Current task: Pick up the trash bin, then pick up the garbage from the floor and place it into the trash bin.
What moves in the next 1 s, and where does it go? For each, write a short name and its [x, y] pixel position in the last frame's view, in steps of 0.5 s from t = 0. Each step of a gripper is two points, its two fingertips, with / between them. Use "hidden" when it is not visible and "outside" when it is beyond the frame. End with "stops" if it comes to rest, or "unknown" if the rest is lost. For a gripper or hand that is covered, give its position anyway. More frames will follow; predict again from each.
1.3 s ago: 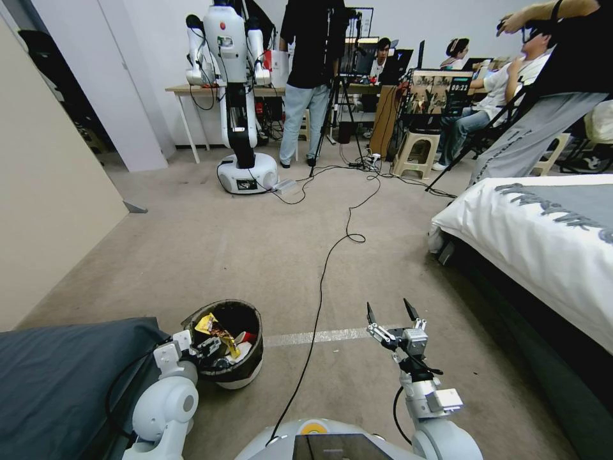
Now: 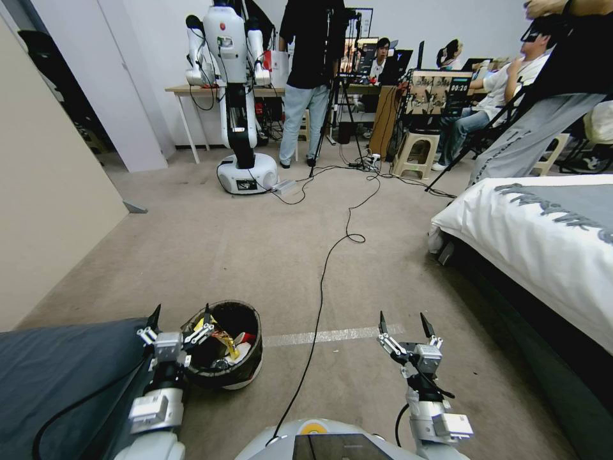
robot's left gripper: [166, 303]/[211, 302] [152, 320]/[201, 315] [153, 322]/[201, 318]
robot's right gripper: [418, 314]/[378, 313] [429, 321]/[387, 319] [430, 322]/[388, 319]

